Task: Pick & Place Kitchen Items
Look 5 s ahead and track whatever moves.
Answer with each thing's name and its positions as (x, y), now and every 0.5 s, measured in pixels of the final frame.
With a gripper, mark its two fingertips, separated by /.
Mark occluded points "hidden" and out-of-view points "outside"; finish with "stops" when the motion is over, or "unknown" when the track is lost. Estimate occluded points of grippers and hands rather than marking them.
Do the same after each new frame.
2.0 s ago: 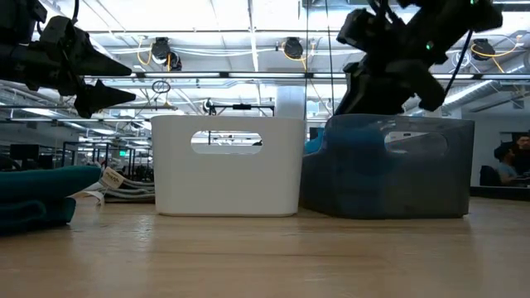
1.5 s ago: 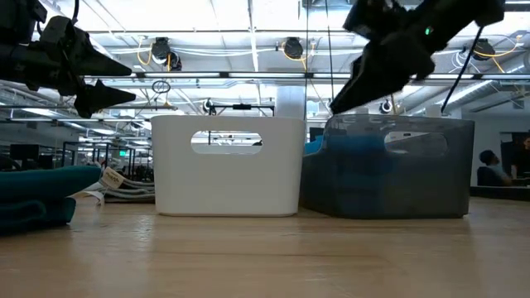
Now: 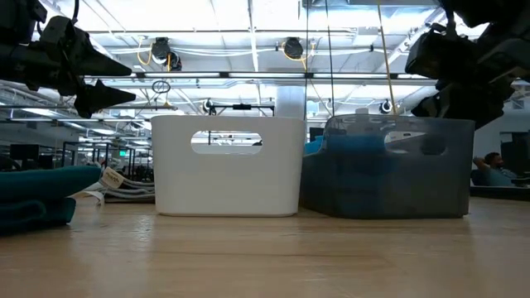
translucent gray bin: (388, 166) (377, 166) stops
robot's left gripper: (137, 98)/(133, 74) (137, 98)/(133, 74) (137, 98)/(133, 74) (139, 90)/(135, 66) (139, 84)/(135, 59) (139, 89)/(136, 61) (104, 110)/(114, 86) (122, 119)/(121, 106) (86, 159)/(93, 155) (66, 160)/(69, 160) (42, 175)/(42, 175)
robot's right gripper: (417, 152)/(417, 152) (404, 161)/(404, 161) (402, 109)/(402, 109) (405, 50)/(405, 50) (403, 32)/(403, 32) (393, 38)/(393, 38) (390, 41)/(390, 41) (388, 39)/(388, 39) (385, 49)/(385, 49) stops

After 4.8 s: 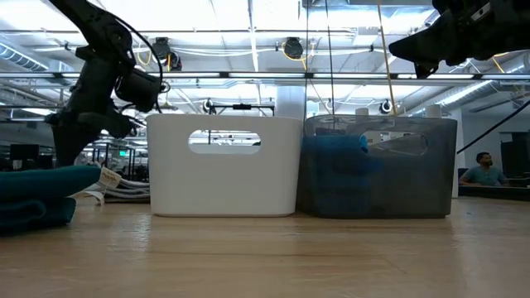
gray waffle dishcloth: (147, 184) (147, 184) (147, 180) (147, 180) (147, 180) (147, 180) (153, 158) (160, 130) (166, 103) (173, 109) (176, 113)
robot's left gripper: (50, 165)/(51, 165) (68, 190)/(69, 190) (125, 178)/(125, 178) (145, 153)/(148, 147) (122, 188)/(124, 182) (117, 195)/(117, 194) (131, 140)/(131, 140) (144, 97)/(144, 97) (164, 66)/(164, 66) (173, 67)/(173, 67) (178, 75)/(178, 75)
robot's right gripper: (384, 50)/(384, 50) (384, 49)/(384, 49) (383, 45)/(383, 45) (383, 45)/(383, 45) (381, 52)/(381, 52) (380, 56)/(380, 56) (379, 51)/(379, 51) (375, 35)/(375, 35) (354, 17)/(354, 17) (310, 25)/(311, 25) (227, 23)/(236, 36)

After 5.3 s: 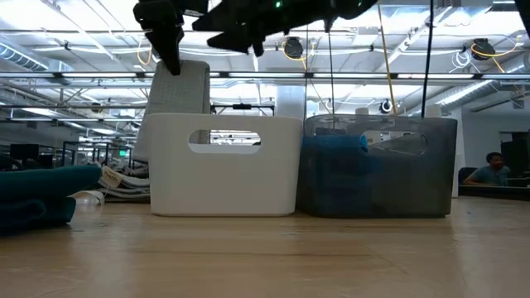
gray waffle dishcloth: (174, 113) (185, 109) (197, 104) (206, 99) (236, 99) (272, 109) (276, 134) (280, 155) hidden hidden hidden
robot's left gripper: (177, 75)/(177, 75) (185, 69)/(184, 69) (199, 60)/(199, 60) (203, 59)/(203, 57) (194, 12)/(193, 4) (183, 30)/(184, 24) (188, 41)/(189, 36) stops
robot's right gripper: (197, 36)/(207, 49) (196, 47)/(206, 60) (204, 63)/(212, 73) (208, 68)/(208, 68) (247, 63)/(247, 63) (268, 68)/(268, 68) (276, 102)/(276, 102) (281, 128)/(281, 128) (280, 152)/(280, 152) (280, 160)/(280, 158) (283, 149)/(288, 138)

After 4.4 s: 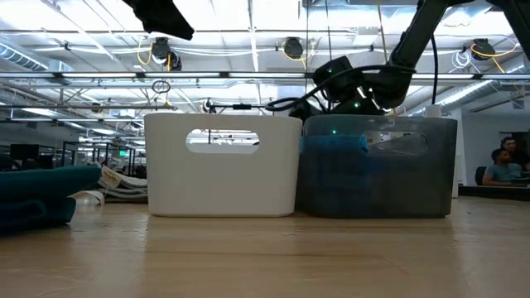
robot's left gripper: (192, 40)/(193, 35) (191, 40)/(193, 35) (192, 40)/(193, 35) (192, 40)/(193, 35) (192, 40)/(193, 35) (191, 40)/(193, 35) (189, 80)/(193, 74) (181, 163)/(182, 152) (164, 200)/(161, 186) (161, 197)/(157, 188) (164, 196)/(163, 196)
robot's right gripper: (281, 160)/(281, 160) (283, 151)/(288, 140) (286, 131)/(290, 130) (289, 156)/(289, 156) (287, 189)/(287, 189) (288, 162)/(288, 162) (281, 109)/(281, 109) (282, 88)/(282, 89) (290, 106)/(290, 106) stops

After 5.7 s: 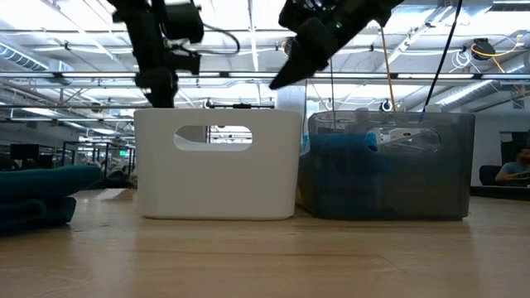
gray waffle dishcloth: (171, 156) (181, 142) (182, 138) (182, 136) (186, 134) (227, 112) (277, 85) (296, 116) (303, 127) (306, 139) (311, 163)
robot's left gripper: (173, 125)/(173, 125) (177, 106)/(177, 106) (178, 103)/(178, 103) (178, 100)/(178, 100) (185, 96)/(184, 96) (191, 66)/(190, 66) (185, 28)/(185, 26) (191, 35)/(192, 33) (196, 42)/(197, 40) stops
robot's right gripper: (269, 88)/(269, 89) (231, 47)/(236, 54) (193, 85)/(204, 91) (187, 92)/(195, 98) (192, 99)/(193, 99) (221, 70)/(221, 70) (276, 54)/(276, 54) (297, 96)/(297, 96) (298, 91)/(298, 91) (299, 111)/(299, 111) (297, 142)/(297, 142)

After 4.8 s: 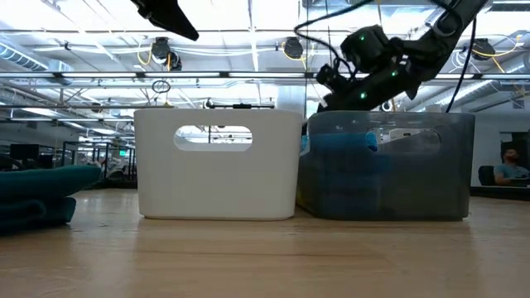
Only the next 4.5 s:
folded dark teal towel: (37, 198) (37, 198) (37, 198) (37, 198) (37, 198) (37, 198) (37, 198) (44, 197) (53, 196) (62, 192)
robot's left gripper: (198, 40)/(198, 39) (198, 40)/(198, 39) (198, 40)/(198, 39) (197, 41)/(198, 39) (198, 39)/(199, 36) (158, 12)/(155, 3) (77, 49)/(62, 33) outside outside (73, 185)/(61, 191)
robot's right gripper: (296, 136)/(296, 136) (292, 152)/(292, 151) (291, 139)/(296, 128) (297, 95)/(302, 96) (347, 71)/(346, 81) (363, 46)/(358, 59) (364, 41)/(358, 55) (362, 39)/(356, 52) stops

